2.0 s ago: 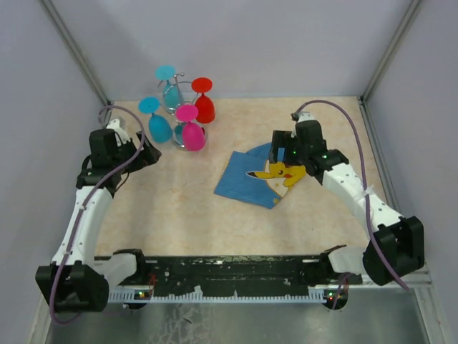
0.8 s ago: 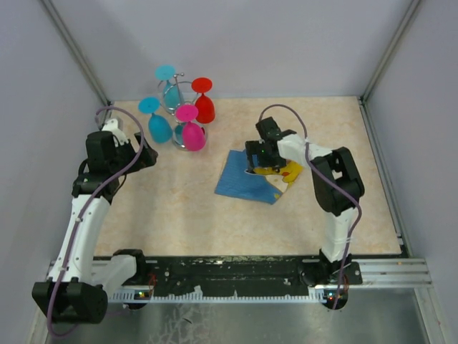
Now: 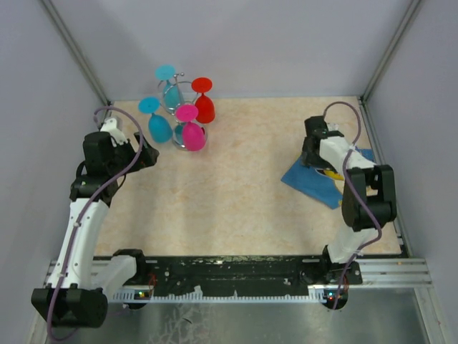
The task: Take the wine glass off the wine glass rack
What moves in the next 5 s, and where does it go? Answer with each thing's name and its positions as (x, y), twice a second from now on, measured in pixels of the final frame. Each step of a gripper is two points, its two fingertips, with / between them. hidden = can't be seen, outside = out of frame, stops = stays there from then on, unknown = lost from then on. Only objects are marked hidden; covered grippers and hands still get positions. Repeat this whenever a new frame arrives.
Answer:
blue Pikachu cloth: (330, 173) (330, 173) (330, 173) (330, 173) (330, 173) (330, 173) (340, 177) (351, 180) (361, 183) stops
robot's right gripper: (312, 167)/(336, 171) (298, 168)/(322, 172) (292, 151)/(315, 154) (296, 164)/(319, 170) (314, 164)/(338, 172) (281, 163)/(300, 171) (315, 167)/(337, 177) (270, 133)/(294, 135) (218, 113)/(228, 115) (195, 114)/(199, 116) (187, 107)/(190, 109)

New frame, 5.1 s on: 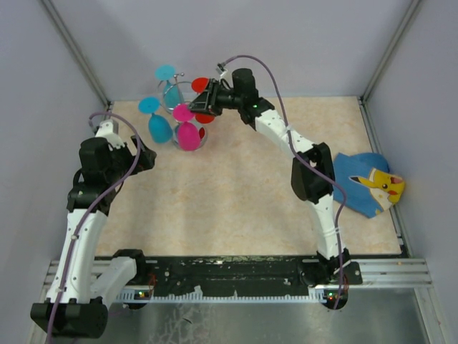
pink wine glass: (187, 128) (190, 130) (192, 132) (189, 128) (187, 128) (188, 128) (188, 125) (191, 121) (198, 128) (239, 133) (328, 120)
robot's right gripper: (186, 109)/(189, 111) (191, 114)/(195, 116) (194, 122)/(198, 125) (189, 114)/(192, 117) (187, 116)/(191, 119) (187, 117)/(188, 118) (187, 120)/(190, 123) (188, 120)/(189, 121) (194, 127)/(194, 128) (224, 137)/(225, 137) (302, 133)/(302, 133)

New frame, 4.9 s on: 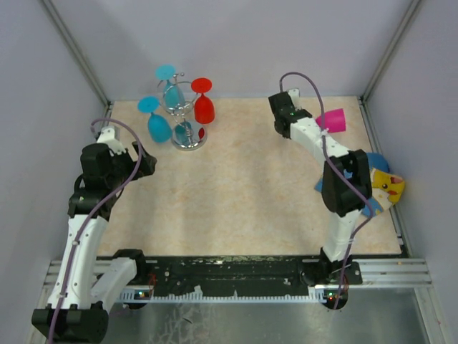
pink wine glass: (326, 122) (345, 110) (352, 108) (350, 110) (342, 107) (347, 114) (346, 115) (341, 115) (336, 115) (329, 115) (329, 115)
robot's right gripper: (298, 133)/(299, 133) (328, 128)/(328, 127) (337, 129)/(337, 129) (336, 132)/(337, 132) (326, 126)/(326, 126) (328, 134)/(329, 133) (328, 135)/(329, 135) (326, 138)/(329, 136) (316, 136)/(322, 131) (305, 135)/(315, 126) (273, 133)/(293, 124)

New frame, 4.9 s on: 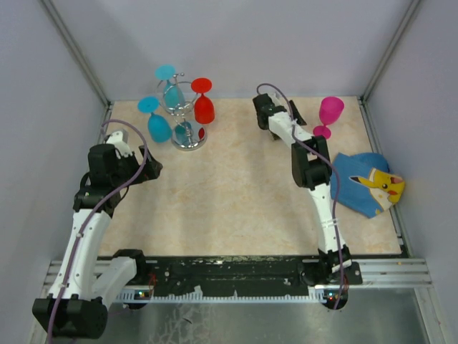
red wine glass: (204, 102) (204, 102) (204, 102) (204, 102) (204, 102) (204, 102) (203, 101) (203, 97) (215, 98) (226, 102) (237, 106)
blue wine glass: (157, 121) (157, 121) (157, 121) (157, 121) (157, 121) (157, 121) (157, 121) (157, 121) (159, 112) stops
blue wine glass: (170, 88) (170, 88) (170, 88) (170, 88) (170, 88) (170, 88) (170, 88) (170, 88) (183, 84) stops
robot's left gripper: (138, 170)/(161, 165) (139, 170)/(161, 165) (138, 171)/(161, 165) (138, 170)/(161, 165) (138, 170)/(161, 165) (138, 170)/(161, 165) (138, 170)/(161, 165) (138, 167)/(160, 162) (134, 138)/(157, 132) (149, 99)/(172, 94) (163, 84)/(186, 83)
robot's right gripper: (288, 135)/(304, 124) (235, 119)/(251, 118) (228, 75)/(235, 79) (215, 79)/(222, 84) (209, 87)/(215, 92) (204, 84)/(209, 89) (206, 85)/(207, 86) (208, 84)/(208, 84) (220, 86)/(220, 86) (227, 83)/(227, 84) (245, 92)/(245, 92)

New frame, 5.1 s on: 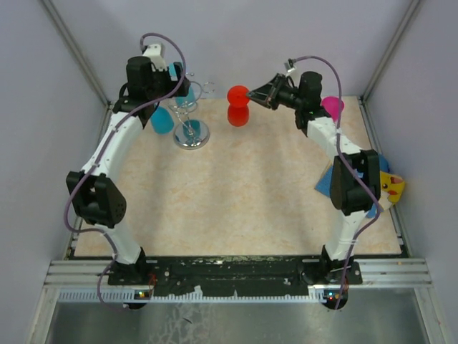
red wine glass: (238, 106) (253, 126) (269, 144) (285, 158) (312, 159) (327, 160) (327, 160) (329, 159) (330, 157) (327, 154) (341, 164)
robot's left gripper: (166, 83)/(189, 83) (169, 81)/(193, 81) (179, 83)/(193, 84) (185, 81)/(188, 82) (185, 82)/(187, 82) (185, 84)/(187, 84) (185, 86)/(187, 86) stops
robot's right gripper: (246, 95)/(246, 95) (255, 121)/(255, 121) (265, 140)/(265, 140) (268, 155)/(269, 155) (288, 161)/(289, 161) (299, 165)/(300, 165) (301, 167)/(301, 167) (303, 165)/(303, 165) (303, 164)/(303, 163) (301, 159)/(301, 159) (311, 171)/(311, 171)

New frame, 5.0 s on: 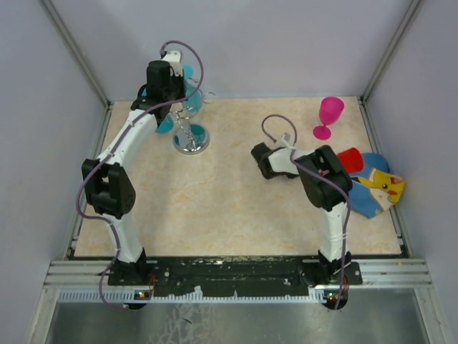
red wine glass: (342, 165) (326, 149) (325, 147) (321, 146) (318, 147) (315, 148) stops
robot's left gripper: (184, 88)/(186, 88) (184, 88)/(186, 88) (184, 88)/(185, 88) (183, 88)/(184, 88) (183, 88)/(184, 88) (180, 88)/(185, 88) (168, 81)/(187, 82) (157, 74)/(183, 74) (104, 90)/(115, 81) (126, 104)/(131, 93) (140, 105)/(141, 94)
robot's right gripper: (312, 169)/(312, 168) (304, 160)/(304, 160) (303, 159)/(303, 159) (300, 162)/(304, 158) (291, 165)/(297, 159) (265, 167)/(276, 158) (247, 171)/(262, 164) (224, 115)/(248, 112) (221, 114)/(240, 115) (219, 111)/(238, 111) (225, 114)/(244, 114)

